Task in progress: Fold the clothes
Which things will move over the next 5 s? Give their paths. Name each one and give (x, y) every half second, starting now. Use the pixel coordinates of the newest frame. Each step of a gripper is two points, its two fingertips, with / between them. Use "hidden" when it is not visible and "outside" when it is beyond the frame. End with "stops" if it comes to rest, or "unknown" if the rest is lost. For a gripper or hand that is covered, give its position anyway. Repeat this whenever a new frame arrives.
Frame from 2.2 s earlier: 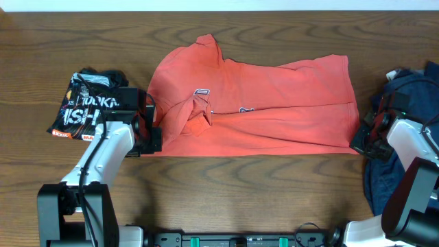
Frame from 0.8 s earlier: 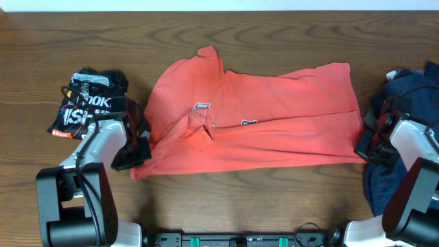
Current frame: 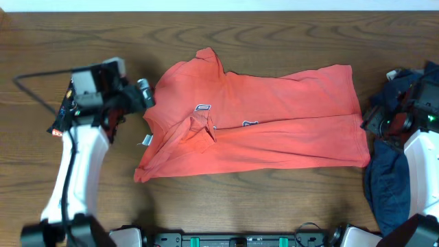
red t-shirt: (247, 121) (247, 121) (247, 121) (247, 121) (248, 122) (248, 123) (248, 123) (249, 129) (248, 143) stops
robot's left gripper: (128, 93)/(157, 86) (167, 50)/(194, 52) (187, 62)/(200, 64) (187, 67)/(188, 67) (186, 74)/(186, 74) (186, 77)/(186, 77) (185, 77)/(186, 77) (181, 84)/(181, 84) (169, 122)/(170, 121) (168, 146)/(175, 145) (169, 141)/(181, 139)
robot's right gripper: (365, 120)/(385, 134) (347, 117)/(368, 128) (346, 117)/(363, 125) (341, 117)/(355, 122) (343, 70)/(359, 76) (336, 64)/(352, 71) (343, 69)/(343, 69) (352, 88)/(352, 88) (369, 115)/(369, 115) (367, 135)/(372, 137) (357, 134)/(374, 139)

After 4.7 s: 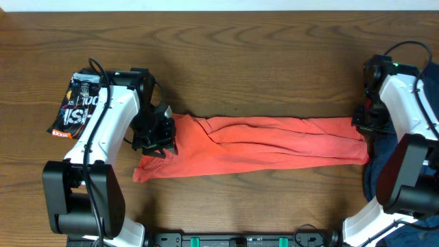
red t-shirt: (246, 145) (246, 145) (246, 145) (246, 145) (246, 145) (246, 145) (245, 145) (236, 145) (224, 146) stops
robot's left gripper: (167, 157)/(177, 154) (167, 126)/(186, 123) (180, 140)/(197, 138) (185, 162)/(186, 161) (172, 158)/(190, 156) (169, 141)/(188, 140) (166, 136)/(185, 135) (160, 133)/(183, 131) (160, 134)/(183, 131) (152, 135)/(185, 131) (147, 146)/(177, 140)
robot's right gripper: (370, 137)/(378, 139) (349, 138)/(371, 144) (349, 142)/(370, 148) (349, 140)/(368, 146) (348, 136)/(368, 142) (348, 132)/(350, 133) (354, 128)/(354, 128) (300, 136)/(300, 136) (243, 133)/(262, 132) (267, 136)/(285, 136) (295, 128)/(317, 130)

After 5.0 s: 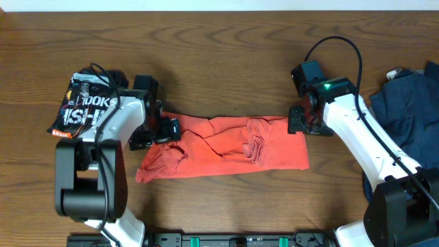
red t-shirt: (224, 146) (201, 144) (194, 144) (210, 144) (222, 144) (222, 143) (222, 143) (225, 144) (226, 145) (226, 148) (227, 152)
robot's left gripper: (147, 146)/(177, 140) (166, 153)/(167, 153) (133, 130)/(134, 129) (216, 129)/(217, 129) (250, 139)/(262, 139) (155, 100)/(173, 93) (113, 105)/(131, 93) (114, 110)/(132, 97) (129, 111)/(149, 101) (174, 116)/(192, 111) (188, 144)/(205, 141)
robot's right gripper: (295, 128)/(317, 130) (295, 128)/(317, 130) (316, 124)/(338, 129) (319, 125)/(341, 129) (312, 125)/(335, 128) (252, 124)/(268, 118) (207, 150)/(217, 140) (250, 150)/(254, 148) (275, 155)/(280, 154) (230, 136)/(236, 133) (279, 166)/(283, 165)

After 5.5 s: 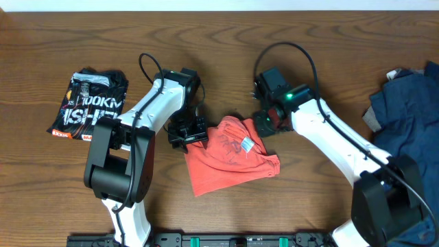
red t-shirt: (228, 155) (228, 155) (235, 150) (235, 150) (235, 150) (232, 148) (232, 149) (235, 150) (238, 152) (147, 84) (89, 97)
robot's left gripper: (189, 152)/(206, 148) (190, 151)/(206, 147) (190, 151)/(207, 147) (188, 125)/(206, 121) (194, 123)/(213, 121) (191, 164)/(207, 161) (183, 130)/(211, 122) (208, 130)/(231, 128) (232, 137)/(233, 137) (138, 67)/(139, 66) (40, 101)/(60, 77)
robot's right gripper: (257, 128)/(266, 126) (231, 131)/(240, 126) (267, 110)/(282, 110) (269, 145)/(283, 145) (253, 166)/(265, 164) (260, 114)/(272, 113) (264, 127)/(280, 124) (282, 113)/(305, 112) (287, 121)/(311, 120) (289, 125)/(311, 123) (288, 125)/(312, 123)

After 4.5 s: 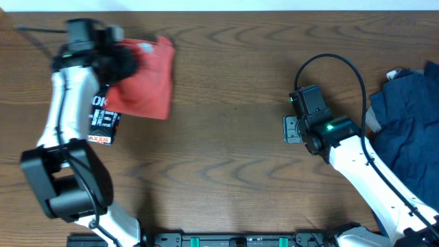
red t-shirt: (141, 79) (85, 98) stops
robot's left gripper: (131, 66)/(132, 66) (39, 102)/(58, 77) (117, 77)/(141, 62) (156, 143)/(188, 138) (145, 137)/(180, 136) (125, 153)/(164, 156) (127, 163)/(164, 165) (128, 178)/(164, 179) stops
robot's right gripper: (289, 125)/(311, 123) (288, 125)/(312, 123) (275, 106)/(303, 107) (298, 154)/(331, 162) (306, 134)/(342, 140) (328, 147)/(367, 156) (328, 158)/(367, 167) (336, 163)/(373, 173) (323, 136)/(359, 137) (319, 137)/(355, 137) (319, 137)/(355, 137)

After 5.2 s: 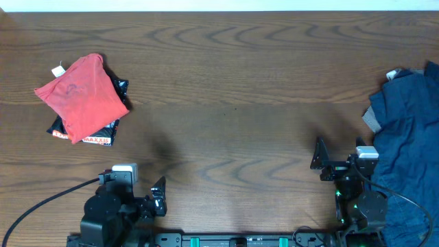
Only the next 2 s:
robot's left gripper: (128, 178)/(164, 179) (114, 165)/(148, 158) (112, 143)/(147, 137) stops

